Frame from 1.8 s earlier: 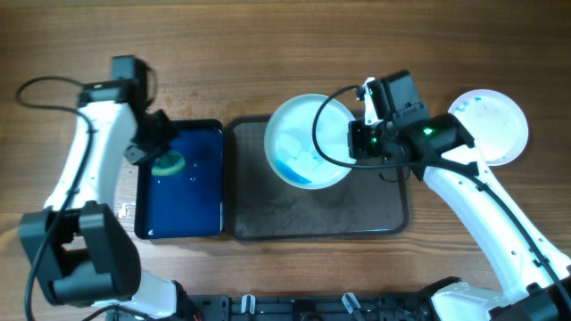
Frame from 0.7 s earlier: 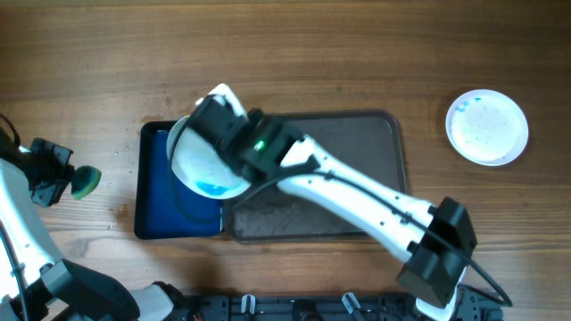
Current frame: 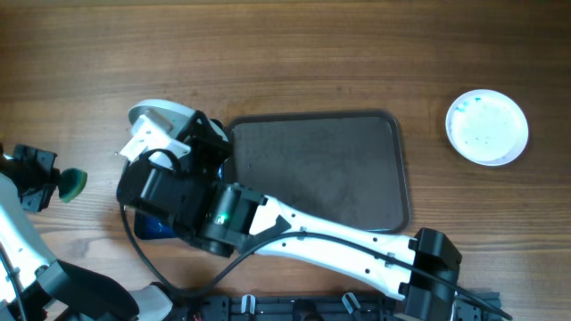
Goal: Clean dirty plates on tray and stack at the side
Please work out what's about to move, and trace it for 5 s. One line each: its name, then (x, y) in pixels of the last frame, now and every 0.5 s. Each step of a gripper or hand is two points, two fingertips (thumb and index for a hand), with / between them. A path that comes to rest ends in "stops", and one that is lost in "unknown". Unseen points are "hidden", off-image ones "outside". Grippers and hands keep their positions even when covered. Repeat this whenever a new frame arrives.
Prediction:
light blue plate: (178, 130) (174, 139) (164, 145) (167, 139) (180, 124) (224, 107) (299, 91) (377, 86) (464, 124) (489, 128) (497, 124)
green sponge: (71, 185) (70, 185) (70, 185) (70, 185) (71, 185) (84, 179) (113, 166) (139, 156) (158, 153) stops
robot's left gripper: (57, 178)/(57, 177) (56, 179)/(56, 179) (56, 179)/(56, 179) (56, 179)/(56, 179) (57, 180)/(58, 180) (58, 179)/(58, 179) (69, 171)/(69, 170) (138, 142)/(139, 142) (155, 139)/(156, 139) stops
robot's right gripper: (198, 113)/(199, 113) (178, 121)/(178, 121) (160, 132)/(160, 131) (164, 126)/(164, 126) (202, 99)/(202, 99) (200, 109)/(200, 109) (265, 110)/(265, 110) (435, 96)/(436, 96) (503, 157)/(504, 157) (520, 158)/(520, 158) (526, 150)/(526, 150)

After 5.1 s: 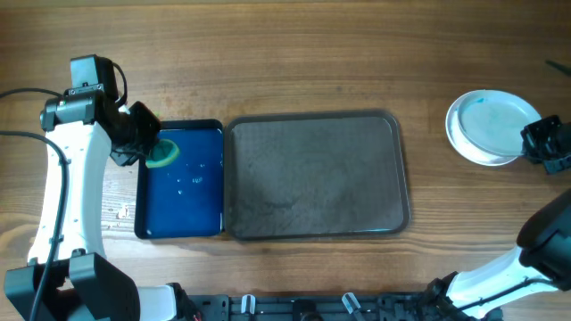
light blue plate: (499, 123) (491, 128) (489, 125) stops
green sponge: (161, 152) (161, 152) (161, 152) (161, 152) (159, 164) (171, 171) (187, 178) (193, 178) stops
robot's left gripper: (155, 141)/(155, 141) (155, 141)/(155, 141) (155, 142)/(155, 142) (155, 142)/(155, 142) (150, 145)/(150, 145) (184, 171)/(184, 171) (195, 175)/(198, 174) (181, 180)/(217, 166) (149, 139)/(193, 127) (118, 192)/(172, 180) (114, 215)/(170, 202)
robot's right gripper: (524, 151)/(524, 151) (516, 156)/(516, 156) (511, 153)/(511, 153) (497, 133)/(509, 156) (489, 95)/(500, 107) (403, 95)/(426, 102) (355, 119)/(380, 119) (352, 121)/(380, 120) (375, 108)/(406, 104) (451, 136)/(494, 128) (460, 176)/(533, 165)

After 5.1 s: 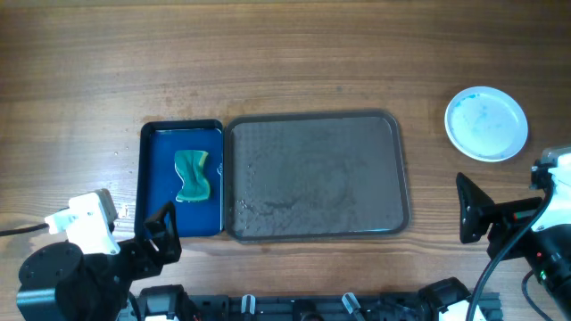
robot's left gripper: (114, 215)/(170, 202) (114, 216)/(170, 202) (114, 216)/(170, 203) (114, 216)/(170, 203) (66, 134)/(135, 130) (114, 146)/(175, 159) (141, 152)/(190, 163) (165, 172)/(202, 170) stops

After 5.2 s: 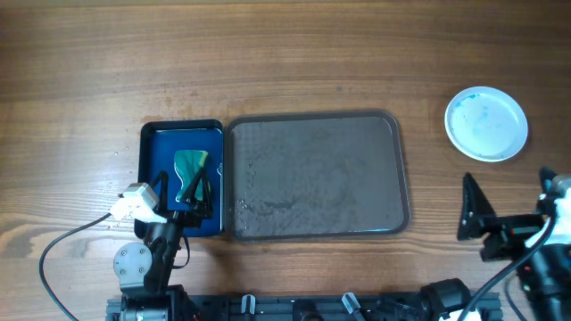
robot's right gripper: (464, 173)/(536, 168) (413, 157)/(468, 148) (394, 158)/(444, 145) (386, 166)/(431, 156) (386, 169)/(430, 163) stops

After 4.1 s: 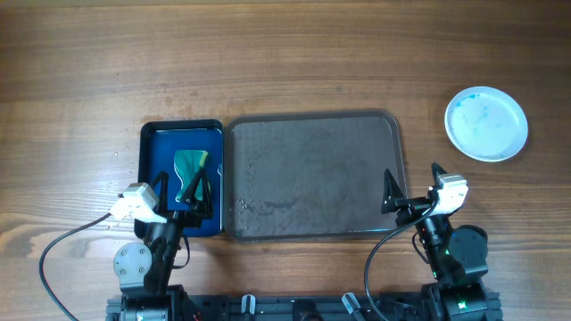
light blue plate: (486, 124) (486, 124) (486, 124) (488, 124) (495, 123) (506, 111) (406, 104) (277, 100) (210, 109) (236, 139) (262, 169)
human hand: outside outside outside (529, 135)/(531, 142) (530, 131)/(535, 128) (543, 112)/(549, 108) (444, 103)/(447, 95) (316, 98)/(315, 85) (283, 98)/(282, 84) (391, 107)/(396, 97) (499, 117)/(510, 110)

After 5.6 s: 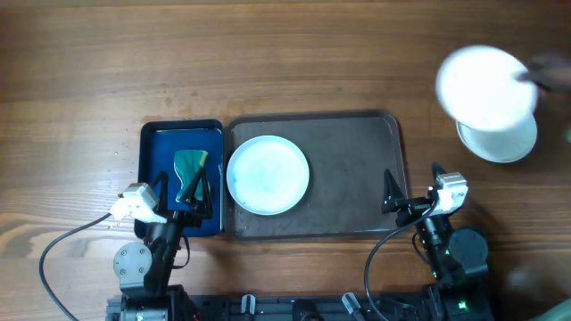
white plate: (486, 88) (206, 98) (269, 113) (331, 127) (356, 133) stops
pale white plate: (496, 126) (496, 126) (496, 126) (496, 126) (496, 126) (460, 94) (286, 91) (202, 91) (302, 112) (413, 188) (370, 212)
human hand: (516, 78)/(526, 70) (235, 82)/(237, 70) (289, 94)/(291, 81) (343, 105)/(345, 91) (444, 113)/(450, 103) (493, 82)/(500, 72) (325, 83)/(320, 68) (238, 86)/(238, 73) (335, 102)/(346, 97) (446, 182)/(456, 181) (409, 217)/(417, 214)

